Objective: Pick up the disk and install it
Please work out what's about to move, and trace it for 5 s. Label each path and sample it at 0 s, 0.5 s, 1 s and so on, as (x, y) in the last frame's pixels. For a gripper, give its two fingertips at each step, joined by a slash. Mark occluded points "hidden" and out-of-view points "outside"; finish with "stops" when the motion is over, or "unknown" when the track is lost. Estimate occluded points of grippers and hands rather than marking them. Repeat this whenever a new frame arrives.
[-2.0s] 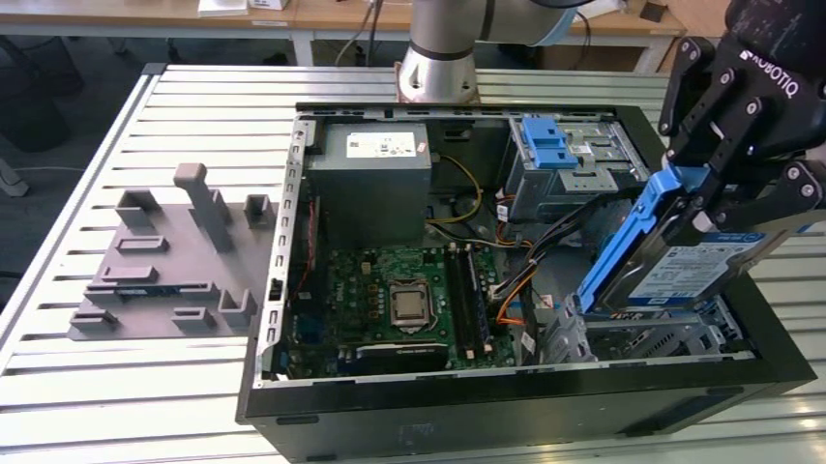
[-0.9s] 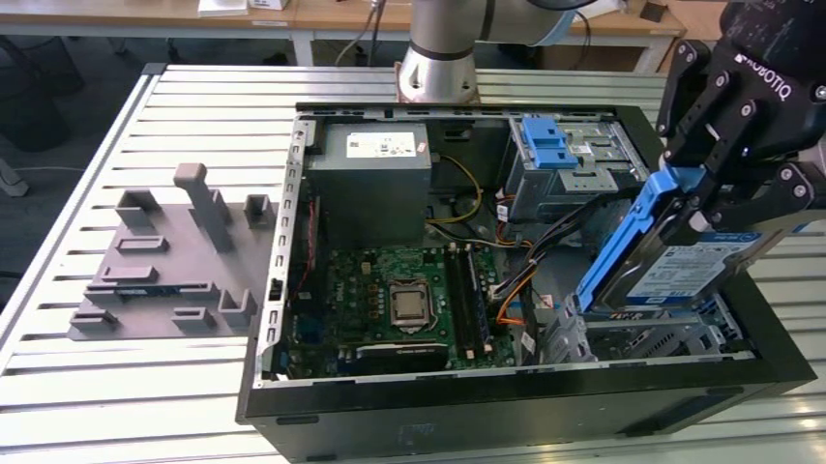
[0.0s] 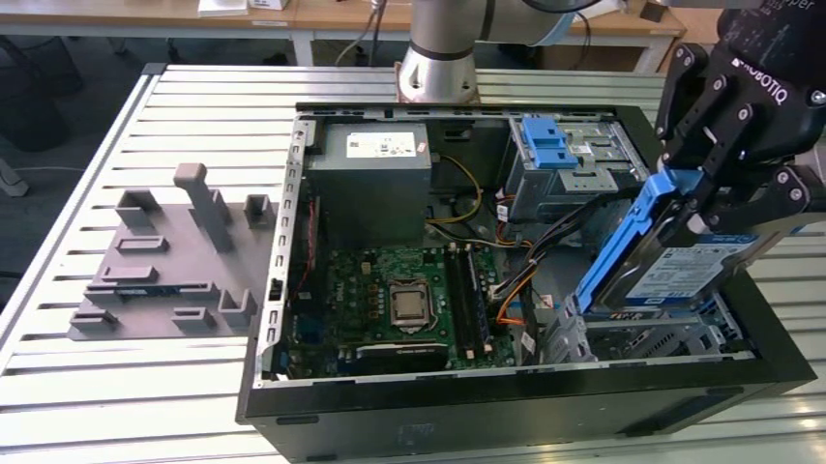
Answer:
hard disk in blue caddy: (681, 247) (679, 249) (677, 251) (675, 253) (674, 255) (672, 257) (670, 259) (669, 261) (667, 263) (652, 283) (637, 302)
black robot gripper: (676, 242)/(670, 219) (675, 245)/(669, 222) (673, 247)/(667, 224) (671, 249)/(665, 226) (669, 253)/(662, 229) (667, 255)/(660, 232) (665, 258)/(658, 235) (663, 260)/(656, 237) (661, 263)/(654, 240) (657, 265)/(649, 239) (654, 268)/(643, 239)

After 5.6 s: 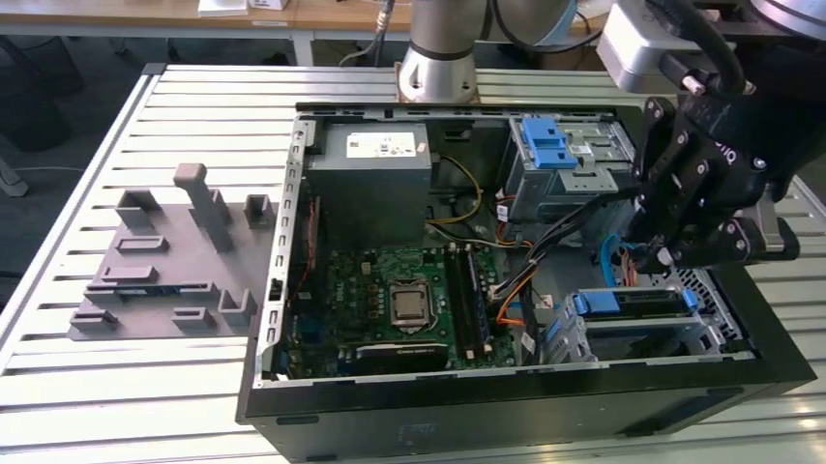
black robot gripper: (649, 271)/(636, 238) (641, 264)/(638, 253) (637, 265)/(636, 258) (635, 268)/(634, 262) (634, 269)/(632, 263) (634, 271)/(633, 264) (644, 270)/(643, 264) (655, 270)/(653, 263) (665, 269)/(663, 263) (673, 270)/(672, 263) (678, 271)/(676, 264)

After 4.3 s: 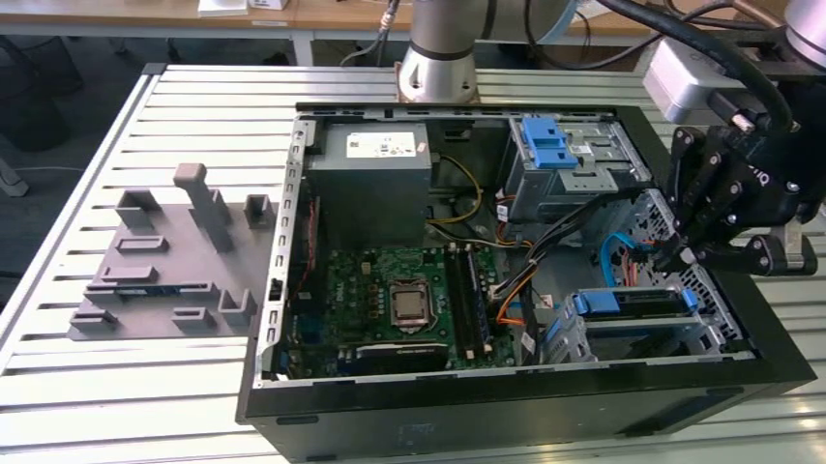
black robot gripper: (671, 269)/(670, 263) (676, 270)/(674, 264) (681, 271)/(680, 264) (687, 271)/(685, 264) (687, 268)/(686, 261) (687, 265)/(686, 259) (688, 262)/(686, 256) (688, 260)/(687, 253) (685, 256)/(684, 250) (681, 253)/(680, 246) (679, 251)/(678, 245)

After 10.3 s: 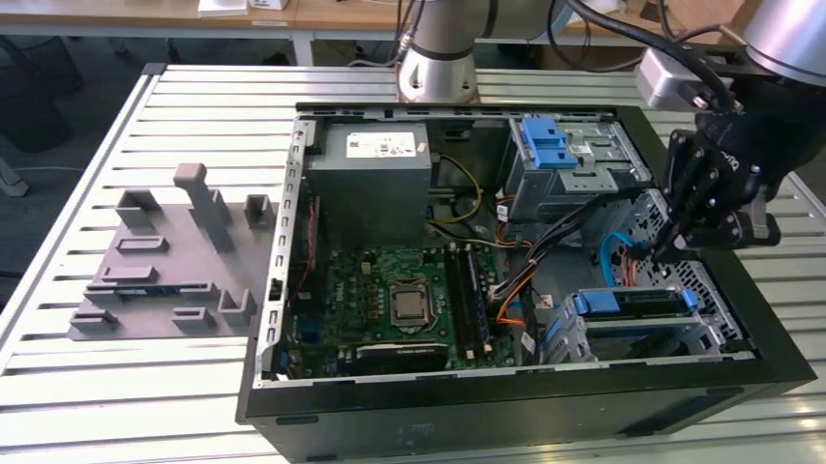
black robot gripper: (665, 259)/(663, 253) (666, 262)/(664, 255) (667, 264)/(665, 258) (668, 267)/(666, 261) (669, 270)/(667, 263) (670, 271)/(669, 264) (670, 273)/(669, 267) (670, 276)/(669, 269) stops

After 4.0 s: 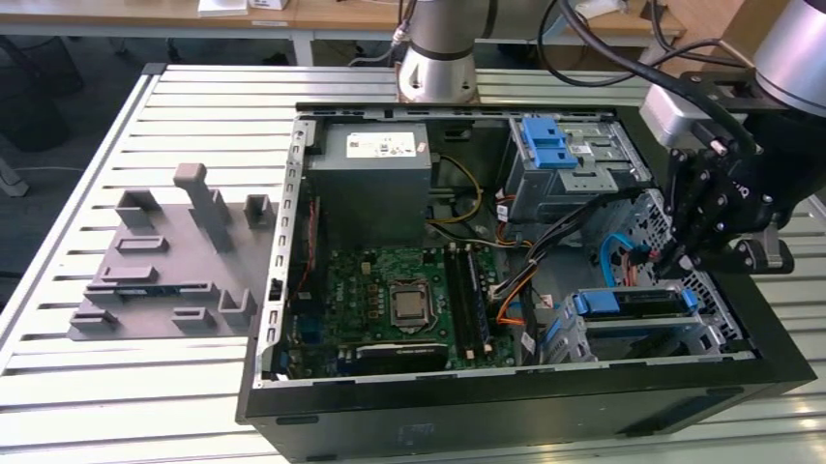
black robot gripper: (670, 277)/(669, 271) (670, 279)/(669, 273) (670, 281)/(669, 274) (670, 283)/(669, 276) (668, 284)/(667, 278) (666, 286)/(665, 280) (664, 287)/(663, 281) (662, 290)/(661, 283) (662, 293)/(661, 287) stops

